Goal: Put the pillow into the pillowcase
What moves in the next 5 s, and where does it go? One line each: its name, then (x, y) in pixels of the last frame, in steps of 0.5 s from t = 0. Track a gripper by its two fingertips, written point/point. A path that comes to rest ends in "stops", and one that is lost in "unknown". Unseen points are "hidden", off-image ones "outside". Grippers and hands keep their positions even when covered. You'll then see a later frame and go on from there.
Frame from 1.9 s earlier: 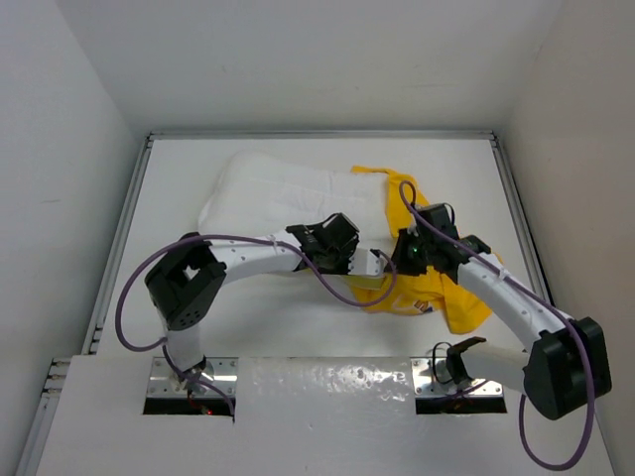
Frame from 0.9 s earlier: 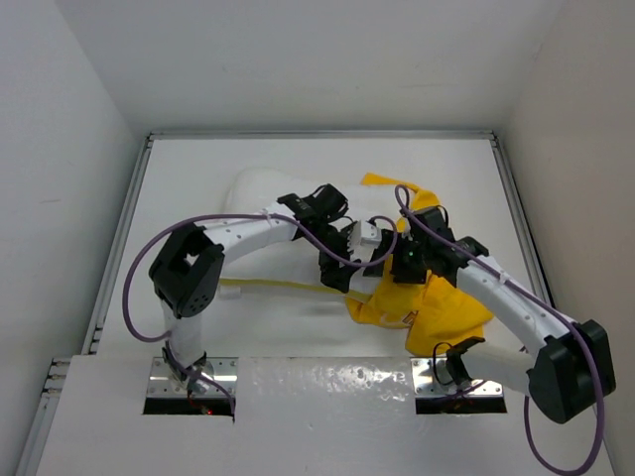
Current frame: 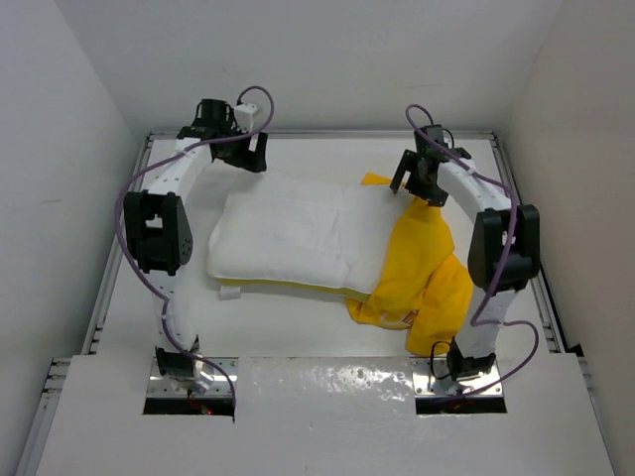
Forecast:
white pillow: (303, 238) (308, 242) (348, 277) (349, 278) (349, 278) (349, 272) (352, 253) (353, 232) (361, 228) (363, 227) (358, 233)
yellow pillowcase: (422, 276) (417, 231) (357, 174) (350, 176) (352, 176) (354, 173) (336, 171) (311, 174) (292, 184) (289, 189) (284, 192)
robot's left gripper: (244, 160)/(267, 168) (260, 204)/(266, 207) (274, 248)/(273, 271) (257, 190)/(274, 204) (267, 205)/(276, 209) (278, 214)/(279, 214) (279, 217)/(280, 218) (291, 241)/(292, 242) (277, 248)/(276, 266) (316, 121)/(329, 137) (322, 140)/(331, 148)
robot's right gripper: (398, 192)/(429, 204) (367, 176)/(368, 177) (285, 191)/(303, 190) (306, 163)/(339, 159) (280, 251)/(313, 243) (309, 232)/(310, 232) (314, 199)/(315, 199) (306, 195)/(307, 195) (297, 188)/(327, 194) (370, 146)/(398, 154) (357, 175)/(374, 181)

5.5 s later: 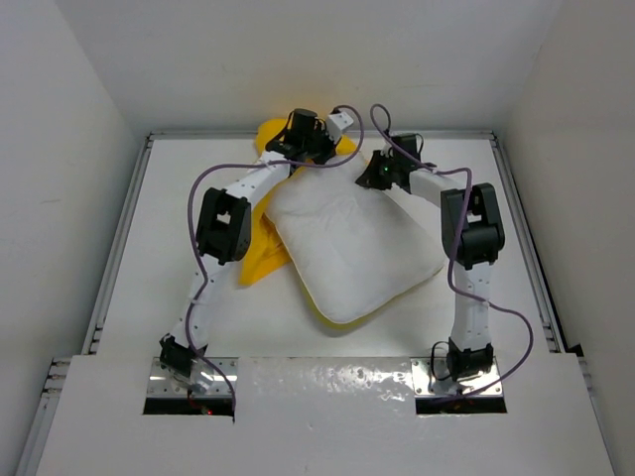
white pillow: (353, 238) (330, 261) (340, 278) (341, 281) (344, 283) (338, 279) (334, 279) (349, 276) (357, 266) stops
yellow pillowcase: (280, 195) (293, 186) (294, 199) (291, 204) (292, 203) (290, 198) (310, 192) (336, 192) (328, 189) (335, 186) (340, 184)
robot's left gripper: (336, 153)/(337, 155) (353, 169)/(353, 171) (344, 213)/(344, 215) (338, 194)/(341, 214) (357, 183)/(361, 195) (359, 185)/(359, 187) (374, 187)/(374, 188) (373, 233)/(372, 234) (360, 193)/(365, 219) (226, 210)/(250, 221) (249, 229)/(269, 240)
robot's right gripper: (357, 184)/(358, 184) (342, 196)/(343, 196) (362, 200)/(363, 201) (352, 202)/(378, 209) (364, 214)/(388, 219) (355, 230)/(356, 230) (354, 222)/(355, 222) (383, 227)/(384, 228) (401, 200)/(431, 213) (298, 199)/(334, 192) (281, 248)/(315, 239)

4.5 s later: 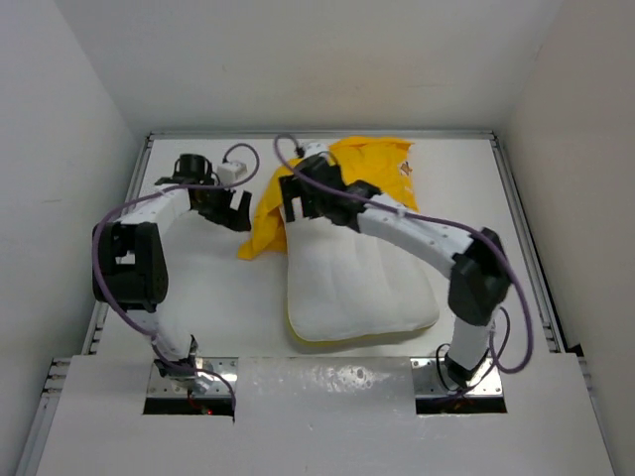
white pillow: (357, 266) (357, 266) (354, 259) (332, 219) (335, 196) (335, 200) (335, 201) (325, 211) (308, 241) (299, 258) (288, 263)
yellow pillowcase: (335, 185) (340, 183) (341, 182) (321, 163) (270, 163) (257, 189) (255, 200) (255, 199) (257, 196) (259, 193) (267, 185)
robot's left gripper: (228, 217)/(252, 228) (250, 231)/(270, 241) (270, 241)/(271, 242) (280, 215)/(281, 216) (275, 230)/(275, 231) (260, 233)/(262, 250) (271, 140)/(287, 158) (285, 149)/(288, 151) (297, 165)/(298, 166) (307, 187)/(308, 188) (314, 181)/(315, 182)
robot's right gripper: (292, 207)/(327, 198) (282, 247)/(315, 239) (304, 241)/(305, 241) (286, 170)/(286, 170) (286, 180)/(287, 180) (269, 203)/(301, 206) (337, 152)/(370, 155) (330, 168)/(350, 164) (316, 227)/(329, 223) (316, 228)/(344, 227) (316, 227)/(317, 227)

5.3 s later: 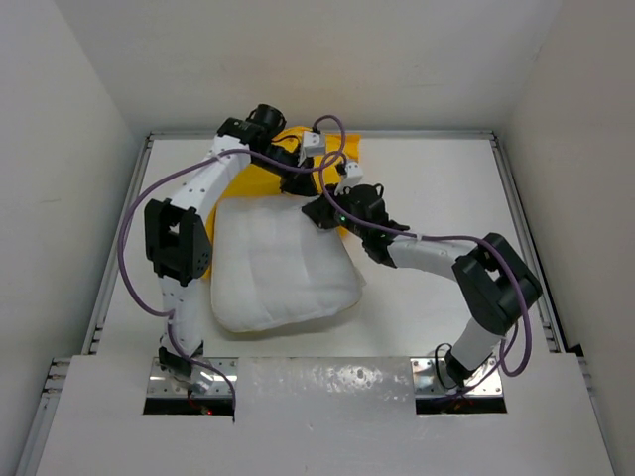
white pillow: (281, 260) (286, 249) (293, 242) (287, 242) (288, 242) (288, 246) (264, 247) (253, 194) (273, 146) (263, 143) (288, 201)
yellow pillowcase: (274, 178) (321, 173) (326, 170) (317, 169) (316, 169) (317, 171) (313, 173) (307, 137) (309, 100) (296, 103) (297, 146)
robot's left gripper: (320, 197)/(320, 199) (329, 235)/(328, 236) (321, 210)/(321, 226) (246, 174)/(247, 176) (214, 194)/(235, 203) (238, 210)/(239, 211) (231, 226)/(231, 227) (218, 127)/(218, 127) (208, 72)/(208, 72) (197, 49)/(198, 49) (223, 148)/(224, 148)
robot's right gripper: (306, 205)/(307, 205) (340, 219)/(342, 220) (341, 199)/(360, 210) (370, 202)/(371, 202) (369, 221)/(385, 228) (364, 222)/(365, 222) (323, 255)/(324, 255) (348, 144)/(348, 144) (354, 109)/(354, 110) (363, 114)/(363, 115) (363, 174)/(363, 174)

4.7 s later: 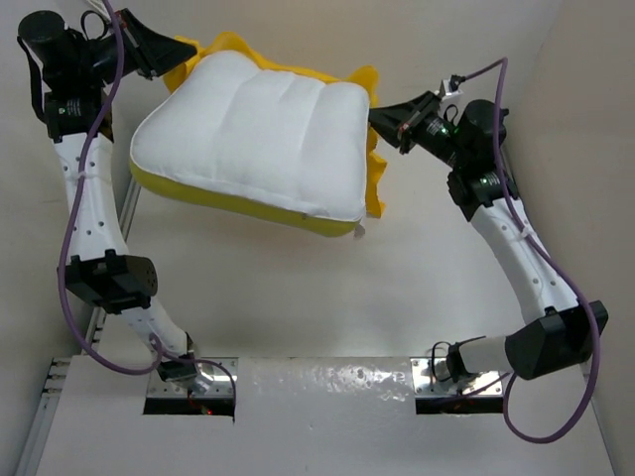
white pillow: (258, 142) (304, 231) (325, 262) (328, 266) (326, 261) (320, 254) (331, 247) (332, 241) (332, 241) (329, 227) (319, 205)
yellow pillowcase: (292, 105) (300, 167) (306, 192) (303, 195) (298, 194) (298, 192) (300, 192) (302, 191) (305, 184) (302, 177) (294, 167)
robot's left gripper: (193, 47)/(194, 47) (233, 192)/(234, 192) (233, 257)/(251, 269) (303, 200)/(311, 231) (307, 201)/(313, 215) (319, 188)/(320, 190) (331, 218)/(331, 219) (287, 201)/(300, 222) (227, 259)/(248, 272) (259, 251)/(262, 253) (271, 238)/(272, 238)
robot's right gripper: (364, 112)/(364, 112) (369, 200)/(370, 201) (382, 204)/(409, 209) (356, 229)/(390, 234) (355, 250)/(384, 258) (352, 242)/(353, 242) (363, 198)/(364, 199) (352, 183)/(385, 192) (284, 249)/(318, 233) (299, 265)/(302, 263) (278, 197)/(279, 196)

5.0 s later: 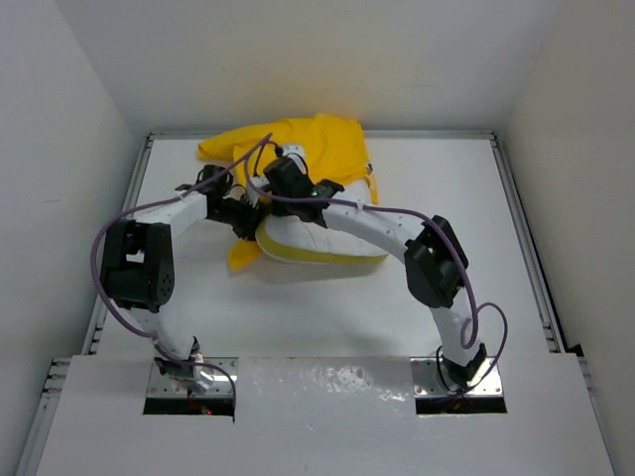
white pillow: (319, 205) (304, 205) (302, 210) (297, 210) (291, 210) (290, 209) (292, 207) (294, 210) (295, 211) (295, 212) (292, 167)
yellow pillowcase: (296, 167) (270, 174) (263, 183) (256, 184) (249, 184) (286, 178) (315, 173) (308, 173) (308, 173) (309, 174) (299, 152)
robot's left gripper: (271, 241)/(272, 241) (269, 257)/(269, 258) (244, 183)/(248, 191) (314, 160)/(328, 178) (314, 170)/(316, 171) (341, 172)/(341, 174) (332, 209)/(331, 217) (236, 168)/(237, 170) (199, 227)/(217, 237) (208, 236)/(211, 237) (206, 207)/(207, 208)
robot's right gripper: (278, 203)/(280, 203) (269, 202)/(281, 205) (308, 183)/(309, 183) (351, 185)/(378, 192) (340, 201)/(341, 202) (321, 207)/(322, 207) (334, 215)/(344, 220) (361, 222)/(362, 222) (360, 250)/(376, 258) (344, 250)/(345, 250) (358, 227)/(358, 227)

